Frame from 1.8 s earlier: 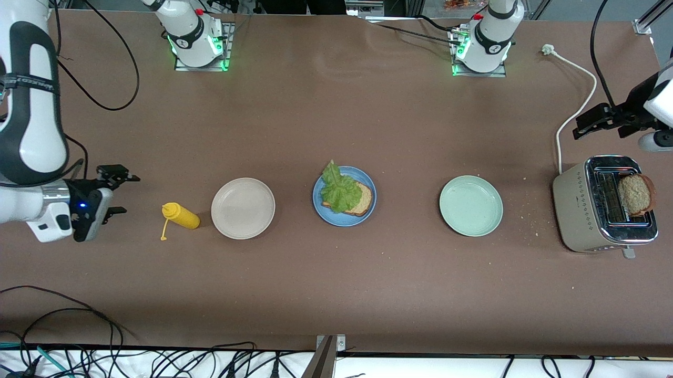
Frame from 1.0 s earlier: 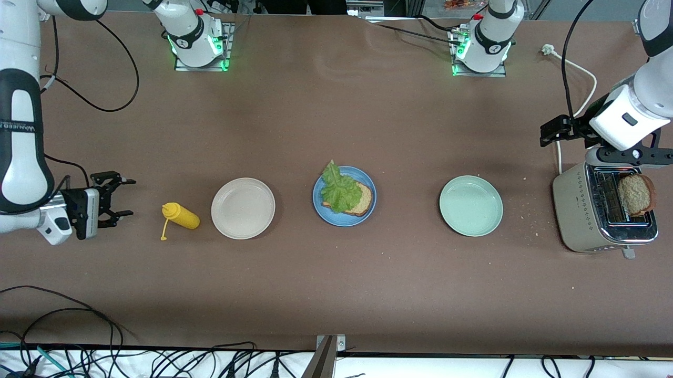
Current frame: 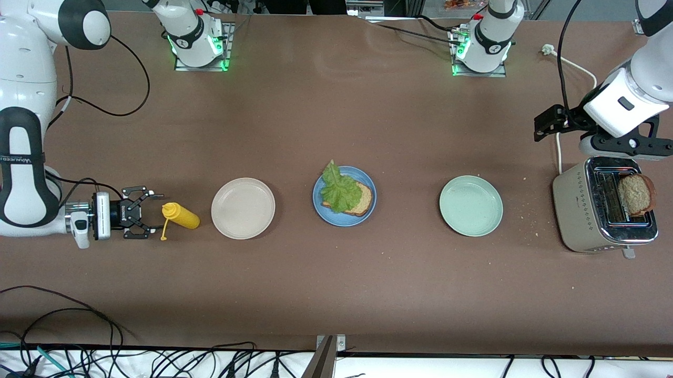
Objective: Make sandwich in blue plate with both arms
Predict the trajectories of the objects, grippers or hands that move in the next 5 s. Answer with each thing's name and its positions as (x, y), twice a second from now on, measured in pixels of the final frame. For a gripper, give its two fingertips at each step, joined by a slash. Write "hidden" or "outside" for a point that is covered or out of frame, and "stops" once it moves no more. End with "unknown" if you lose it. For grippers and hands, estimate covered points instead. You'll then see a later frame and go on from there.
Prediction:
yellow mustard bottle: (181, 215) (181, 215) (181, 215) (183, 219) (185, 224) (174, 229) (178, 222) (201, 208) (258, 195) (277, 180) (285, 176)
robot's right gripper: (165, 225)/(164, 196) (178, 230)/(178, 202) (186, 230)/(186, 202) (195, 228)/(195, 210) (198, 231)/(199, 221) (180, 232)/(180, 225) (172, 227)/(173, 220) (181, 203)/(184, 196) (229, 187)/(233, 181) (259, 178)/(262, 173) (270, 174)/(273, 169)

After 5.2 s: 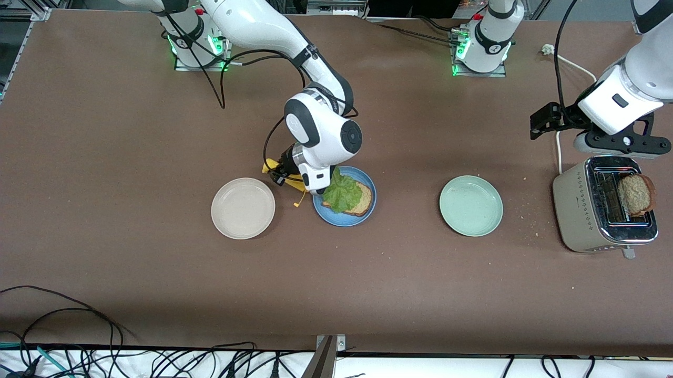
yellow mustard bottle: (286, 175) (290, 174) (291, 174) (293, 176) (291, 178) (270, 193) (239, 205) (193, 210) (164, 211) (158, 208) (177, 209)
robot's right gripper: (269, 174)/(272, 169) (272, 171)/(274, 166) (271, 172)/(274, 167) (273, 173)/(275, 168) (273, 174)/(276, 169) (268, 178)/(271, 173) (212, 196)/(216, 190) (186, 202)/(188, 196) (163, 208)/(162, 202) (168, 206)/(167, 200) (191, 208)/(189, 202)

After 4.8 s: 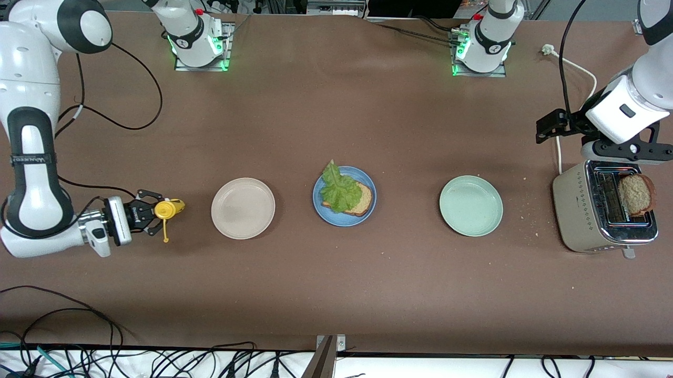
yellow mustard bottle: (168, 208) (187, 211) (190, 214) (189, 211) stops
toasted bread slice: (636, 194) (636, 194) (636, 194) (636, 194) (636, 194) (636, 194) (636, 194) (636, 194) (636, 194) (641, 193) (654, 189)
robot's left gripper: (539, 138)/(581, 142) (539, 139)/(581, 142) (539, 139)/(581, 142) (539, 139)/(581, 142) (539, 139)/(581, 142) (567, 147)/(610, 150) (627, 170)/(668, 174) (650, 184)/outside (634, 192)/(656, 195) (640, 191)/(644, 191) outside
robot's right gripper: (180, 207)/(179, 201) (199, 211)/(198, 205) (203, 213)/(201, 208) (201, 224)/(198, 206) (189, 228)/(184, 201) (133, 229)/(131, 199) (126, 223)/(126, 192) (105, 207)/(116, 176) (86, 183)/(115, 158) (69, 139)/(110, 126) (66, 149)/(107, 138)

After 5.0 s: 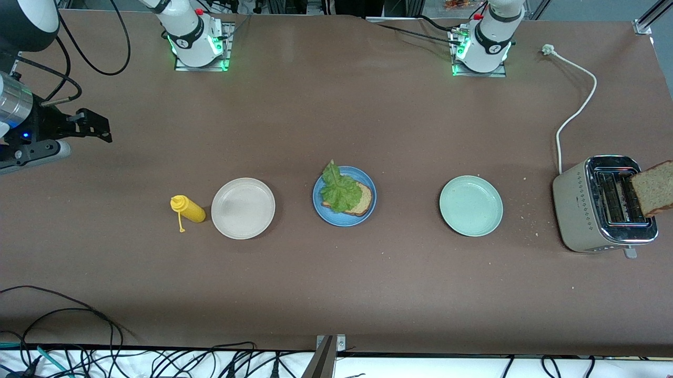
toasted bread slice: (655, 189) (575, 184) (494, 178) (408, 187) (356, 181) (343, 182) stops
robot's left gripper: outside (642, 175)/(645, 176) (541, 174)/(544, 175) (425, 187)/(426, 189) (362, 182)/(363, 183) (356, 183)/(357, 183) (356, 187)/(364, 192) (374, 197)/(389, 208) (414, 206)/(433, 221) (469, 189)/(499, 207) (524, 148)/(567, 163)
robot's right gripper: (66, 150)/(108, 139) (48, 148)/(94, 139) (41, 148)/(89, 138) (38, 148)/(86, 138) (38, 148)/(86, 138) (38, 148)/(86, 138) (38, 148)/(86, 138) (46, 149)/(92, 138) stops

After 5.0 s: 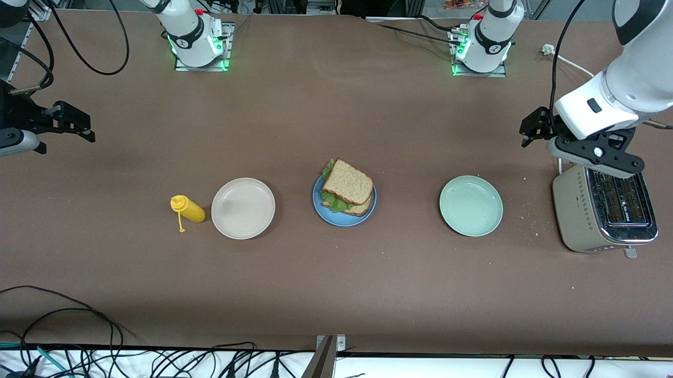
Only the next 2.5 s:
robot's left gripper: (525, 145)/(569, 160) (531, 138)/(573, 151) (540, 136)/(583, 147) (546, 135)/(588, 142) stops

